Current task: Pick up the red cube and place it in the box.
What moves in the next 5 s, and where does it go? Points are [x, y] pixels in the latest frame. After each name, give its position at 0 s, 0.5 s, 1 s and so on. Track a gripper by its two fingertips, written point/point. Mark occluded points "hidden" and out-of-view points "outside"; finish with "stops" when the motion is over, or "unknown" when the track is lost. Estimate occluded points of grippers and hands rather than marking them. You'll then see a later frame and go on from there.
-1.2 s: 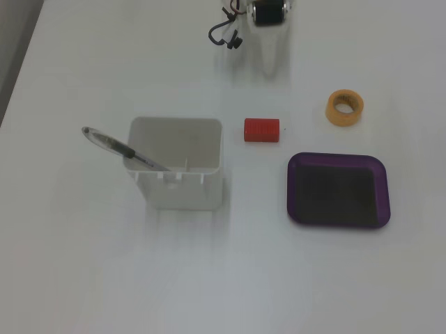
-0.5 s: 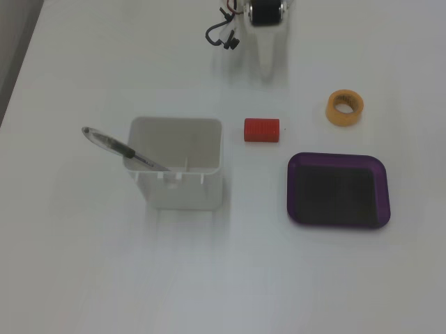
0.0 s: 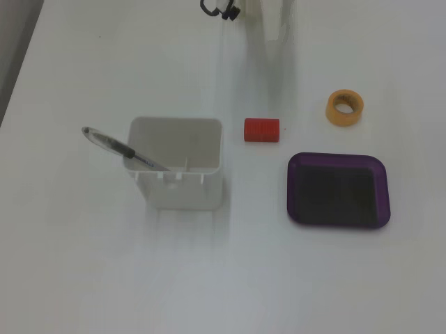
red block: [262, 130] [262, 130] [262, 130] [266, 122] [278, 106] [290, 90] [350, 100] [339, 166] [324, 180] [322, 174] [323, 171]
gripper: [271, 61]/[272, 66] [279, 101]/[283, 121] [260, 111]/[262, 132] [261, 119]/[262, 138] [261, 118]/[262, 123] [273, 100]/[274, 104] [354, 86]/[359, 87] [349, 162]/[354, 164] [328, 180]/[331, 184] [319, 162]/[326, 171] [334, 99]/[350, 113]

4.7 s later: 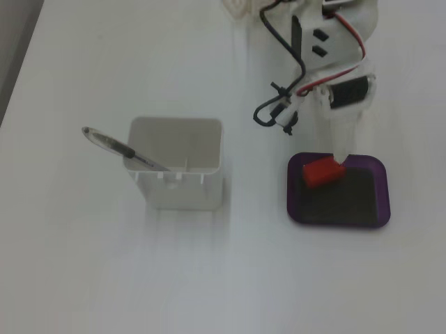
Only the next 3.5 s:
gripper: [326, 143]/[339, 157] [332, 68]/[348, 80] [265, 18]/[268, 25] [259, 61]/[260, 65] [259, 70]/[259, 78] [259, 68]/[259, 68] stops

